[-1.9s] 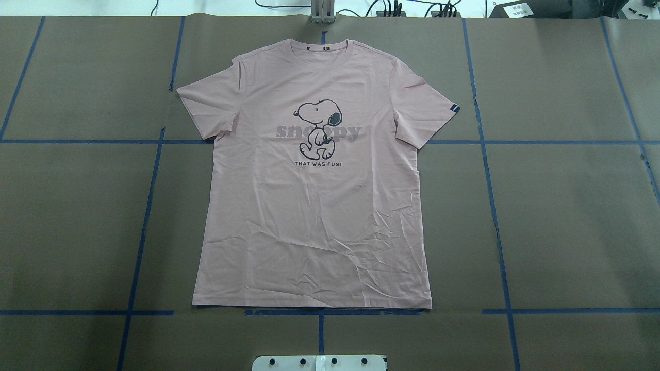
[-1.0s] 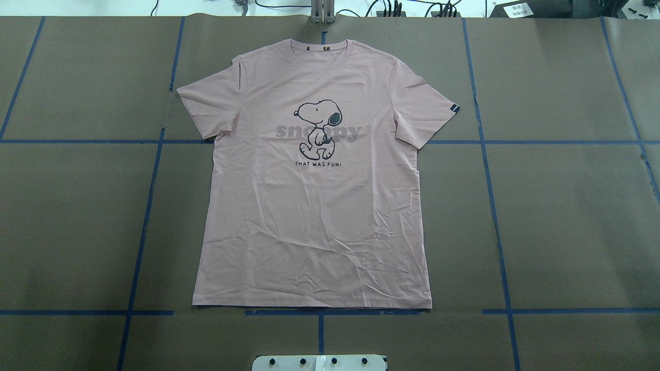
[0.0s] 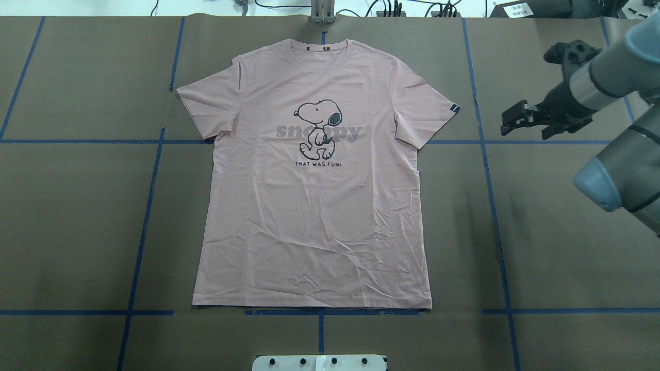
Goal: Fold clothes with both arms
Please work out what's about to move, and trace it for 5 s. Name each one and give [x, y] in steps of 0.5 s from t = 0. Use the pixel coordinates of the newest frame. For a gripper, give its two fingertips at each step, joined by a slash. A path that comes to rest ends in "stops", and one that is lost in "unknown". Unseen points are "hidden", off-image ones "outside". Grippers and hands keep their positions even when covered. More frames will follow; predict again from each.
robot's right gripper: [502, 132]/[540, 135] [442, 118]/[475, 127] [440, 109]/[466, 118] [444, 104]/[466, 111] [445, 104]/[465, 110] [448, 106]/[464, 111] [453, 108]/[458, 109] [431, 96]/[432, 96] [390, 96]/[391, 97] [364, 94]/[381, 99] [364, 87]/[397, 97]

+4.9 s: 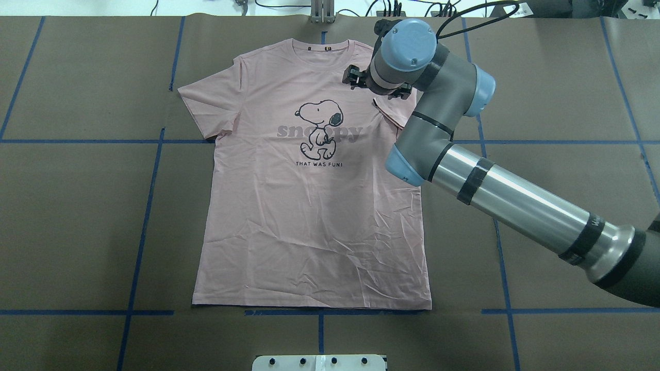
robot's left gripper: outside [74, 108]/[109, 107] [141, 91]/[174, 89] [168, 91]/[195, 91] [175, 91]/[195, 91] [179, 89]/[193, 89] [179, 89]/[192, 89] [197, 81]/[198, 81] [244, 84]/[244, 84] [263, 71]/[263, 71] [252, 89]/[270, 84]
robot's right gripper: [356, 87]/[390, 96] [425, 94]/[459, 106] [475, 112]/[510, 124] [482, 118]/[517, 130] [482, 119]/[517, 131] [481, 119]/[516, 131] [479, 120]/[514, 131] [477, 120]/[512, 131] [477, 120]/[511, 131] [476, 120]/[511, 131] [459, 133]/[494, 143]

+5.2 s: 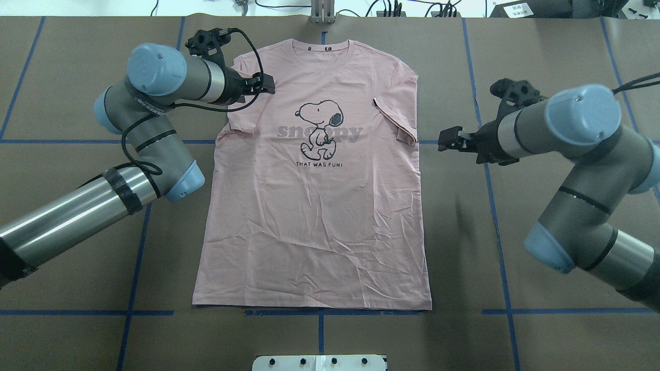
robot's left gripper: [247, 99]/[272, 91] [232, 124]/[263, 112] [229, 131]/[260, 119] [231, 135]/[262, 123] [231, 135]/[262, 123] [234, 137]/[264, 124] [225, 177]/[255, 161] [198, 252]/[229, 232] [183, 289]/[216, 270] [187, 292]/[212, 279] [195, 292]/[208, 286]
robot's right gripper: [439, 149]/[474, 161] [392, 231]/[428, 249] [394, 288]/[427, 306] [401, 291]/[430, 307] [408, 291]/[434, 306] [418, 297]/[422, 299] [415, 298]/[416, 299] stops

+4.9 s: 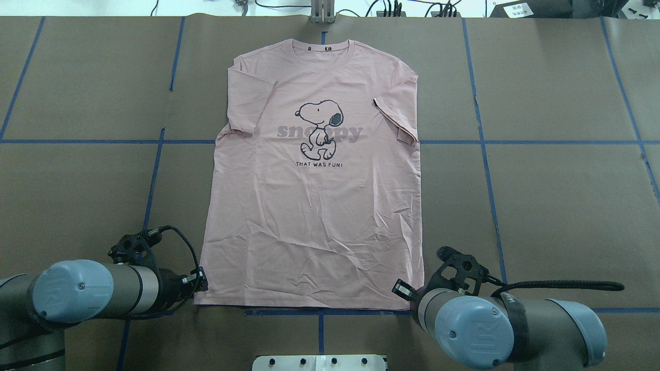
pink Snoopy T-shirt: [316, 179] [316, 179] [316, 181] [318, 183] [318, 182] [319, 181] [320, 163] [317, 146] [313, 141] stops
robot's left gripper: [195, 292]/[207, 285] [193, 297]/[209, 289] [201, 296]/[203, 295] [207, 325]/[208, 325] [218, 353]/[219, 353] [235, 265]/[236, 264] [222, 182]/[222, 182] [211, 122]/[212, 122] [204, 100]/[204, 100] [203, 94]/[203, 94] [203, 94]/[203, 94]
robot's right gripper: [414, 297]/[415, 297] [414, 297]/[415, 297] [414, 296]/[415, 297] [430, 301]/[431, 301] [450, 303]/[451, 304] [413, 206]/[414, 206] [413, 133]/[413, 134] [410, 92]/[410, 92] [404, 86]/[405, 87] stops

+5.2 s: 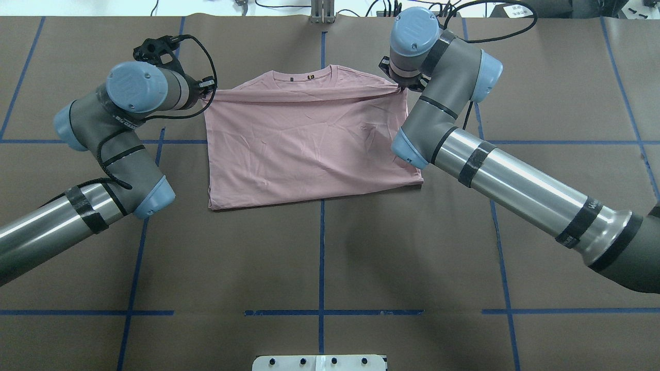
pink Snoopy T-shirt: [311, 139] [311, 139] [311, 139] [311, 139] [311, 139] [311, 139] [311, 139] [311, 139] [315, 143] [347, 186] [366, 225]
robot's left gripper: [203, 94]/[203, 94] [205, 95]/[205, 95] [198, 97]/[214, 91] [194, 100]/[215, 91] [194, 102]/[215, 92] [195, 102]/[215, 92] [195, 103]/[215, 92] [195, 103]/[215, 92] [195, 102]/[216, 91] [201, 101]/[222, 89] [225, 127]/[247, 114]
robot's right gripper: [402, 85]/[403, 86] [399, 90]/[401, 91] [391, 82]/[412, 92] [399, 99]/[432, 116] [400, 151]/[430, 172] [404, 168]/[432, 188] [407, 172]/[431, 190] [415, 180]/[419, 183] [421, 187]/[421, 188] [442, 262]/[443, 263] [438, 351]/[439, 352]

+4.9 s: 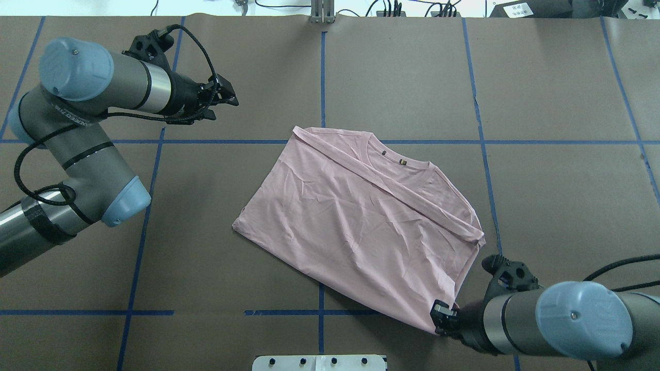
pink Snoopy T-shirt: [365, 223] [368, 234] [372, 245] [373, 250] [373, 250] [373, 250] [373, 250] [370, 248] [349, 228] [327, 201] [319, 187]
robot's left gripper: [220, 120]/[241, 107] [234, 158]/[262, 142] [242, 222]/[273, 200] [244, 250]/[274, 233] [238, 252]/[266, 236] [238, 250]/[263, 235] [241, 249]/[261, 237] [250, 230]/[250, 230] [238, 171]/[239, 171] [253, 100]/[253, 99] [248, 94]/[258, 88]
robot's right gripper: [439, 337]/[439, 337] [431, 355]/[445, 364] [437, 255]/[473, 287] [451, 219]/[485, 250] [451, 219]/[485, 249] [451, 220]/[485, 249] [451, 220]/[485, 249] [449, 223]/[483, 252] [443, 222]/[477, 251] [432, 219]/[465, 248] [394, 237]/[428, 264]

